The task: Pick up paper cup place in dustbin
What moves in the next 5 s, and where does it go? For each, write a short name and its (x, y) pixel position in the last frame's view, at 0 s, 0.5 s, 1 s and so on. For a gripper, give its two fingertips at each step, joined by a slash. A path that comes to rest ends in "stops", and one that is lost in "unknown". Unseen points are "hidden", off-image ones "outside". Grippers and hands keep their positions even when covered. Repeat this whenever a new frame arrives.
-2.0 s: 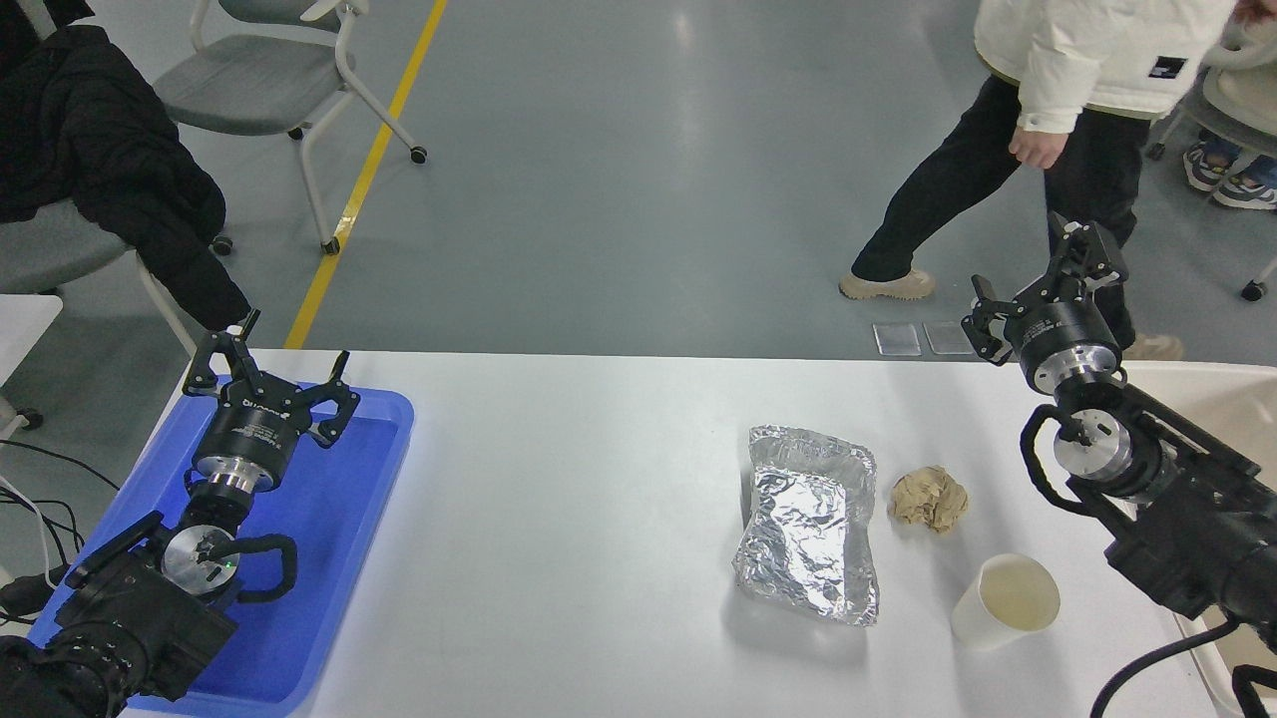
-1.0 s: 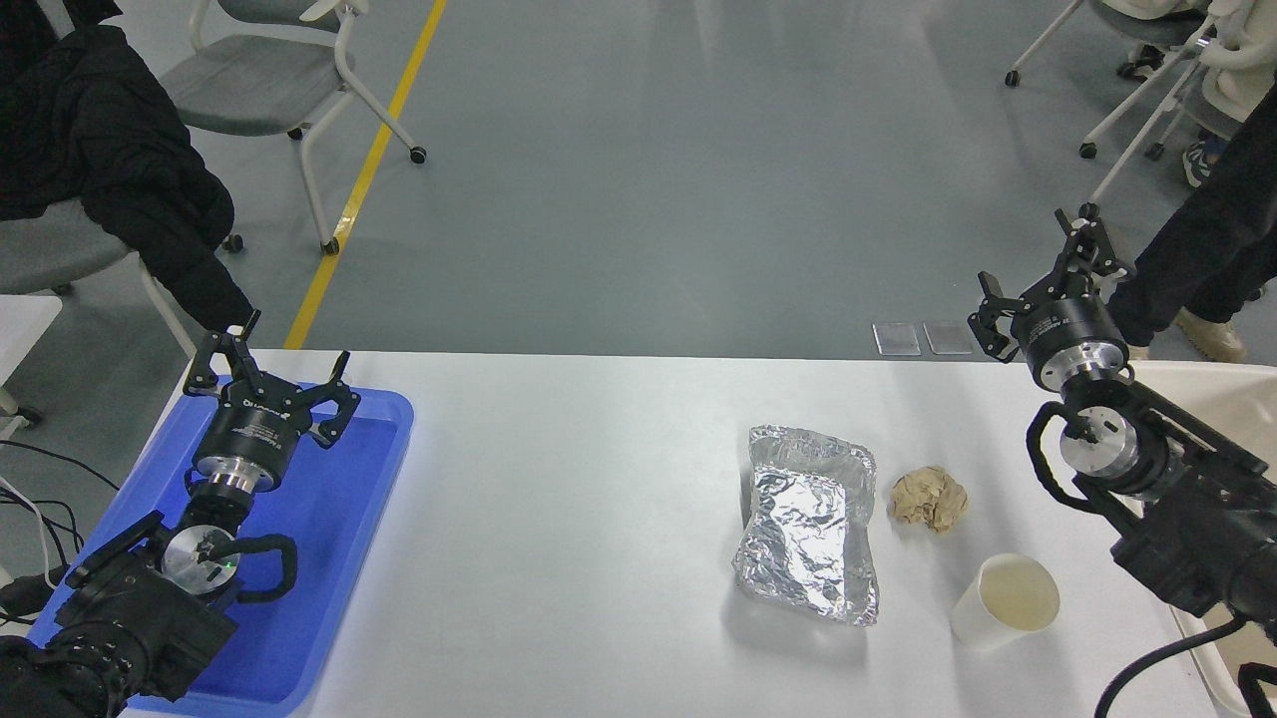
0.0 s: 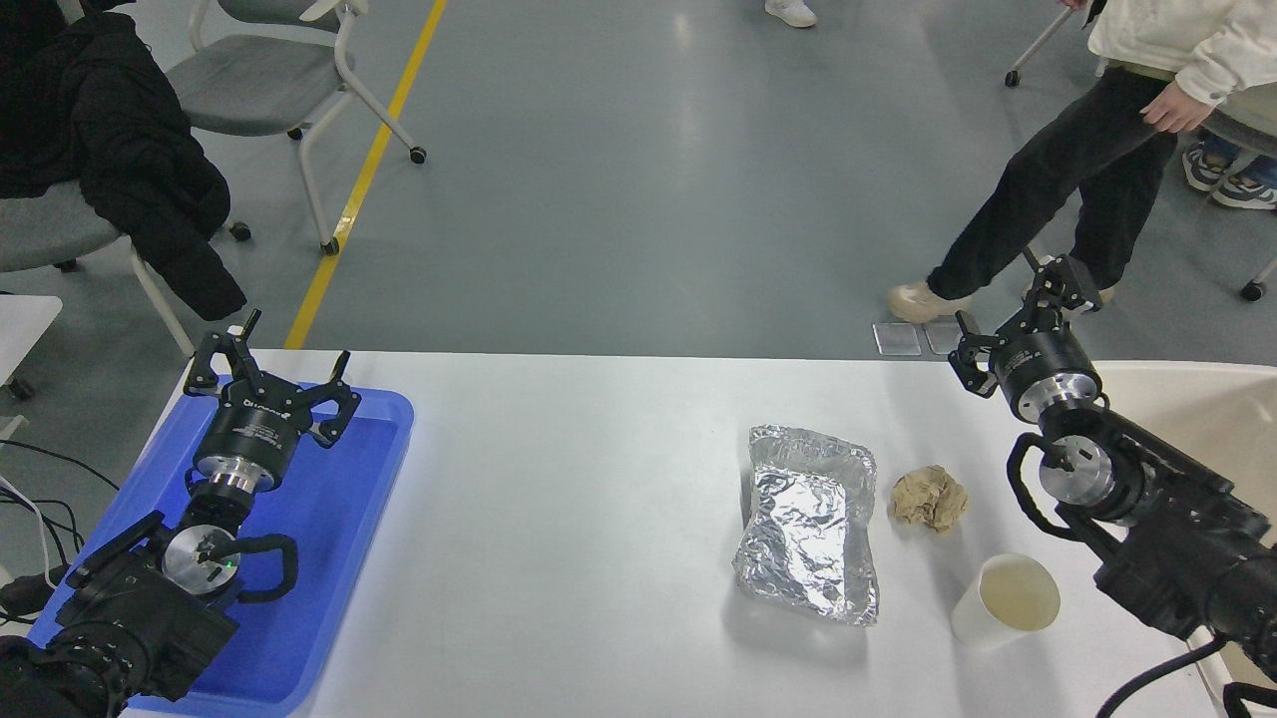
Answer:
right gripper: (960, 313)/(1028, 249) (944, 342)/(981, 273) (970, 394)/(952, 321) (1035, 414)/(976, 357) (1119, 371)/(1024, 340) (1212, 346)/(1094, 323) (1233, 339)/(1109, 316) (1236, 353)/(1112, 329) (1251, 393)/(1128, 367) (1247, 472)/(1131, 443) (1196, 560)/(1092, 533)

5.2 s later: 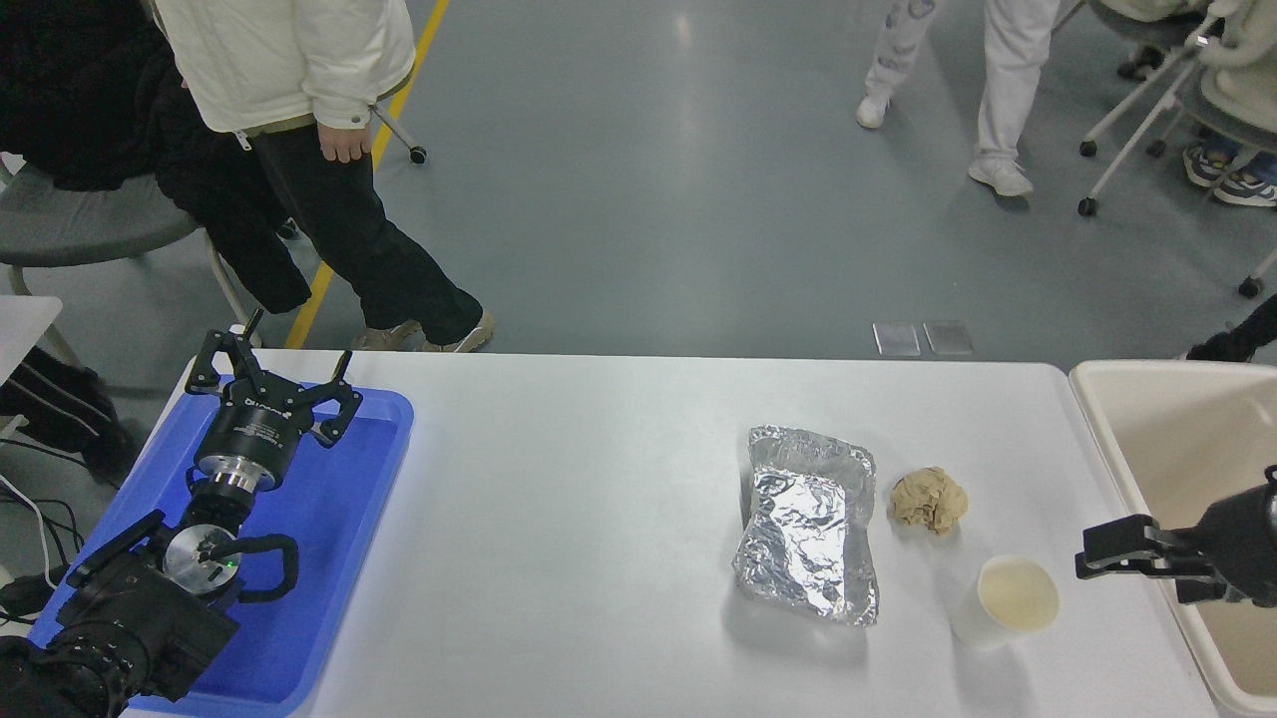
white paper cup: (1006, 600) (1006, 600) (1006, 600) (1013, 610) (1021, 597) (1065, 485) (1124, 360) (1175, 290) (1224, 362) (1236, 405) (1239, 450)
right gripper: (1177, 592)/(1078, 566) (1094, 608)/(1014, 584) (1051, 604)/(1004, 586) (1034, 626)/(1017, 604) (1032, 609)/(1016, 589) (1089, 495)/(1074, 471) (1163, 370)/(1149, 325) (1225, 306)/(1210, 251) (1259, 376)/(1246, 330) (1246, 428)/(1234, 394) (1234, 479)/(1219, 447)

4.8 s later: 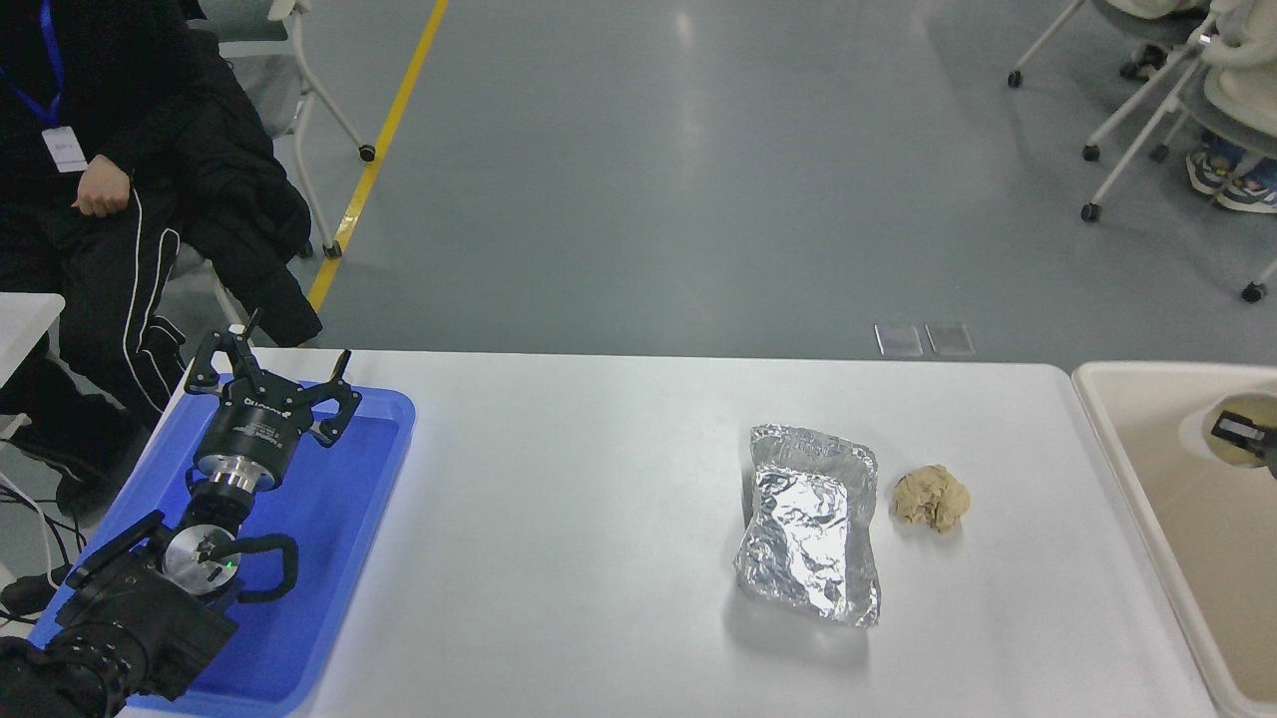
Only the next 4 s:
white paper cup: (1233, 429) (1251, 494) (1257, 533) hidden hidden hidden hidden hidden hidden
right gripper: (1229, 455)/(1215, 425) (1243, 528)/(1227, 492) (1259, 575)/(1240, 523) (1255, 598)/(1234, 498) (1240, 575)/(1212, 429) (1259, 523)/(1172, 413) (1229, 429)/(1125, 395) (1179, 368)/(1060, 349) (1139, 373)/(1014, 363)

